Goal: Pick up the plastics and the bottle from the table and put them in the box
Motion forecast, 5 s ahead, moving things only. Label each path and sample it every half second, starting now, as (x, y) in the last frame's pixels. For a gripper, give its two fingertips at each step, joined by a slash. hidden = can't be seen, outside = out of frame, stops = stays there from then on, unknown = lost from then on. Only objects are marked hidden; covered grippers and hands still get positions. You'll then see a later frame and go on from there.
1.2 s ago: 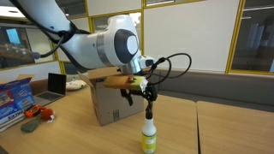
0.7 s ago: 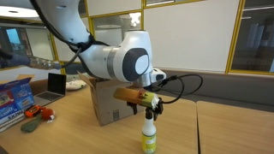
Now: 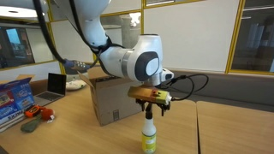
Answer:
white spray bottle with yellow label: (149, 130) (149, 130) (149, 130) (149, 130) (149, 130) (149, 130) (148, 130) (149, 119) (151, 100) (152, 80) (144, 64)
gripper: (162, 115)/(144, 111) (159, 113)/(141, 109) (156, 114)/(138, 109) (155, 116)/(136, 112) (155, 120)/(136, 115) (157, 119)/(139, 115) (154, 120)/(143, 118) (155, 118)/(148, 117) (159, 100)/(151, 100) (155, 68)/(148, 69) (144, 48)/(138, 50)

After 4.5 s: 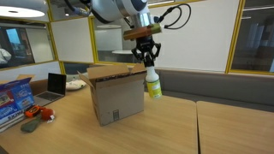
white spray bottle with yellow label: (152, 79) (144, 63) (135, 52) (126, 48) (120, 54) (117, 64) (115, 75) hidden hidden hidden hidden
gripper: (154, 66)/(147, 67) (144, 48)/(138, 50) (132, 38)/(127, 40) (122, 34)/(117, 36) (119, 43)/(113, 45) (118, 55)/(113, 55) (116, 65)/(111, 66) (118, 66)/(109, 68) (122, 61)/(110, 65) (132, 49)/(119, 55) (143, 40)/(127, 47)

